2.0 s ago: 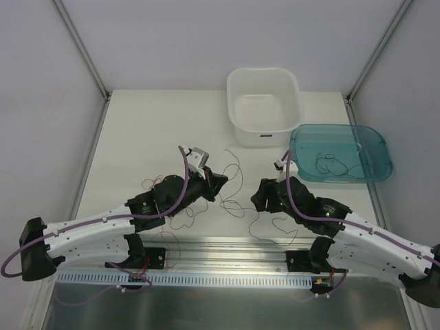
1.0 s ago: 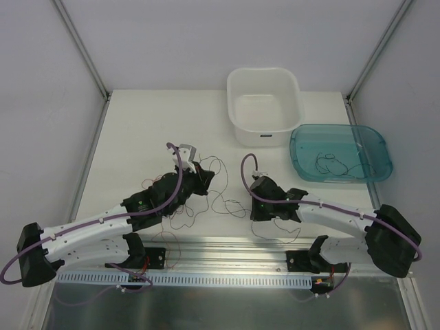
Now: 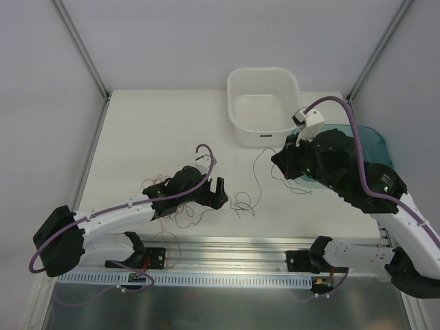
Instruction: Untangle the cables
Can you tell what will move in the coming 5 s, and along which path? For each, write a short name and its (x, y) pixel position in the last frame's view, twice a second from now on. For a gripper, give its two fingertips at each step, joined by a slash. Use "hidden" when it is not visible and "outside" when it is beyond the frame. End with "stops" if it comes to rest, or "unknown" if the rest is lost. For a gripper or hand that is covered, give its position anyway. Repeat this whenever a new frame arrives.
thin black cable: (263, 186) (256, 188) (258, 192) (261, 185) (273, 165) (284, 153) (360, 157) (320, 145) (300, 137) (317, 148) (316, 153)
thin black cable: (184, 210) (184, 210) (184, 210) (186, 208) (180, 192) (169, 180) (160, 175) (166, 180) (170, 186) stops
robot's left gripper: (209, 190)/(227, 198) (212, 188)/(227, 195) (218, 188)/(228, 197) (225, 194)/(225, 195) (182, 156)/(182, 156) (146, 156)/(146, 156) (126, 164)/(126, 164) (134, 164)/(135, 163) (161, 176)/(161, 176) (163, 175)/(163, 174) (165, 174)/(166, 174)
robot's right gripper: (274, 156)/(274, 156) (272, 159)/(272, 159) (272, 162)/(272, 162) (272, 163)/(272, 163) (318, 146)/(318, 146) (351, 134)/(351, 134) (403, 133)/(403, 133) (359, 115)/(359, 115) (345, 93)/(345, 93) (347, 115)/(347, 115) (334, 149)/(349, 161)

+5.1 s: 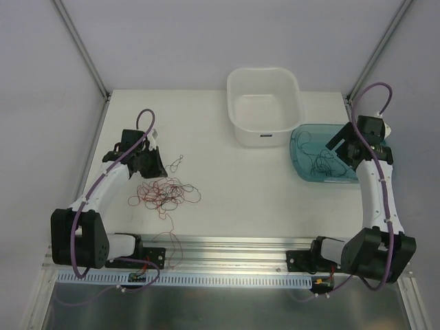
thin black cable: (172, 186) (187, 185) (190, 188) (183, 192) (181, 192) (181, 192) (185, 191) (206, 179) (239, 170) (252, 152) (245, 179)
tangled red cable: (161, 199) (161, 199) (161, 199) (161, 199) (161, 200) (161, 201) (160, 201) (152, 192) (148, 191) (154, 192) (183, 197)
robot's left gripper: (167, 174)/(167, 174) (205, 161)/(206, 162) (194, 165)/(216, 165) (152, 185)/(175, 180) (150, 191)/(171, 186) (155, 194)/(175, 189) (166, 194)/(167, 193) (148, 175)/(149, 175) (142, 176)/(142, 176) (141, 176)/(143, 175) (144, 177)/(151, 173)
robot's right gripper: (332, 147)/(351, 163) (266, 155)/(287, 157) (239, 190)/(257, 183) (194, 207)/(203, 190) (188, 214)/(194, 202) (196, 214)/(196, 214) (198, 208)/(198, 208) (242, 174)/(242, 174) (287, 131)/(287, 131) (316, 107)/(316, 107) (265, 152)/(265, 152)

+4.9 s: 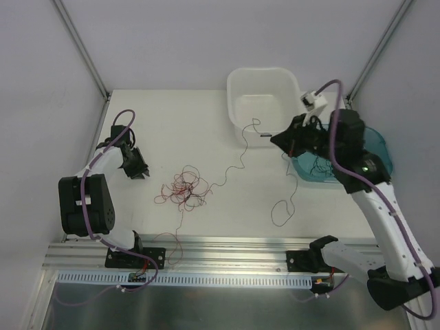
thin black cable: (245, 176) (243, 195) (244, 201) (244, 200) (247, 204) (243, 192) (248, 178) (251, 166) (262, 175) (261, 183) (263, 191)
tangled red cable: (182, 197) (184, 197) (184, 197) (185, 197) (184, 195) (170, 193) (170, 186) (162, 188) (211, 192) (215, 192) (216, 194)
robot's left gripper: (144, 177)/(148, 174) (161, 181)/(181, 176) (172, 189)/(192, 187) (177, 190)/(191, 188) (178, 189)/(179, 189) (159, 184)/(159, 184) (158, 172)/(159, 171) (141, 179)/(147, 175) (139, 178)/(157, 168) (183, 184)/(201, 178) (202, 180)/(218, 175)
robot's right gripper: (272, 138)/(272, 138) (254, 191)/(268, 184) (225, 191)/(235, 177) (214, 195)/(222, 183) (227, 198)/(227, 198) (253, 159)/(253, 159) (275, 137)/(275, 137) (280, 125)/(280, 125) (284, 120)/(284, 120) (274, 135)/(274, 135) (274, 149)/(274, 149)

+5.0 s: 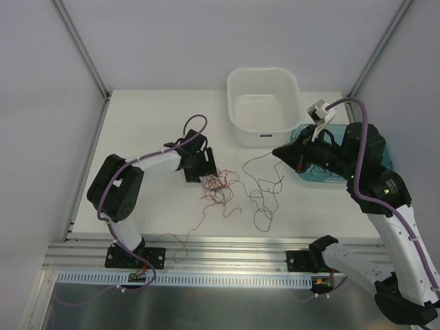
thin black cable: (263, 191) (264, 195) (264, 184) (280, 185) (292, 186) (268, 194) (258, 208) (258, 213) stops
tangled red cable: (216, 194) (210, 193) (155, 184) (137, 188) (131, 190) (136, 192) (138, 194) (138, 194) (138, 194) (140, 195) (143, 199)
robot's left gripper: (201, 181)/(217, 176) (202, 176)/(202, 176) (134, 162)/(135, 162) (112, 168)/(112, 168) (107, 175)/(108, 174) (114, 173)/(123, 166) (131, 168)/(155, 159) (167, 191)/(188, 190) (168, 201)/(188, 204) (177, 203)/(183, 204) (183, 204)/(184, 204)
robot's right gripper: (274, 150)/(274, 150) (279, 158)/(279, 158) (310, 154)/(310, 154) (336, 148)/(336, 148) (375, 147)/(375, 147) (300, 166)/(300, 166) (281, 187)/(299, 186) (242, 182)/(256, 176) (229, 192)/(243, 189) (225, 197)/(239, 195) (232, 198)/(245, 198)

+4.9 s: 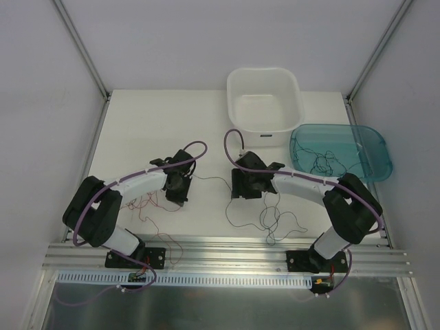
thin black cable: (258, 213) (258, 213) (261, 212) (266, 211) (277, 210) (274, 210) (274, 212) (273, 212) (256, 187) (278, 155) (283, 162)
robot's left gripper: (182, 204)/(183, 204) (185, 203)/(185, 203) (187, 199)/(188, 199) (171, 174)/(171, 173) (151, 172)/(153, 171) (149, 186)/(165, 179) (140, 184)/(162, 176) stops
robot's right gripper: (232, 197)/(245, 197) (227, 200)/(236, 200) (233, 199)/(233, 199) (270, 192)/(270, 192) (286, 189)/(286, 189) (276, 195)/(299, 204) (270, 207)/(293, 216) (277, 209)/(278, 209) (276, 154)/(276, 154) (335, 106)/(335, 106) (352, 125)/(352, 125)

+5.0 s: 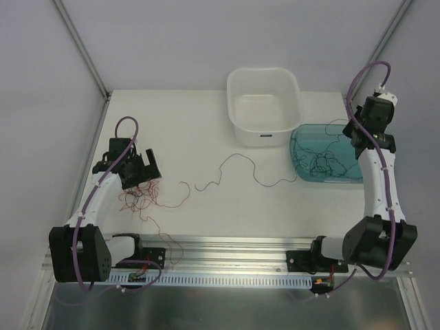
thin black cable: (283, 163) (287, 165) (291, 163) (292, 163) (296, 162) (314, 155) (329, 151) (330, 155) (333, 157) stops
tangled red cable: (144, 201) (144, 201) (144, 201) (144, 201) (144, 201) (144, 201) (144, 201) (144, 201) (144, 201) (148, 197) (189, 191)
robot's left gripper: (138, 183)/(160, 175) (138, 183)/(160, 175) (138, 183)/(160, 175) (138, 182)/(160, 174) (138, 182)/(160, 174) (138, 182)/(160, 174) (138, 182)/(160, 174) (138, 182)/(160, 174) (140, 187)/(162, 179) (155, 195)/(167, 191) (224, 173)/(226, 173)
robot's right gripper: (351, 128)/(352, 128) (332, 136)/(353, 148) (253, 155)/(275, 156) (218, 174)/(234, 173) (227, 172)/(227, 172) (308, 107)/(308, 107) (358, 131)/(358, 131) (345, 150)/(352, 157) (314, 131)/(338, 144) (251, 176)/(274, 173) (260, 178)/(284, 175)

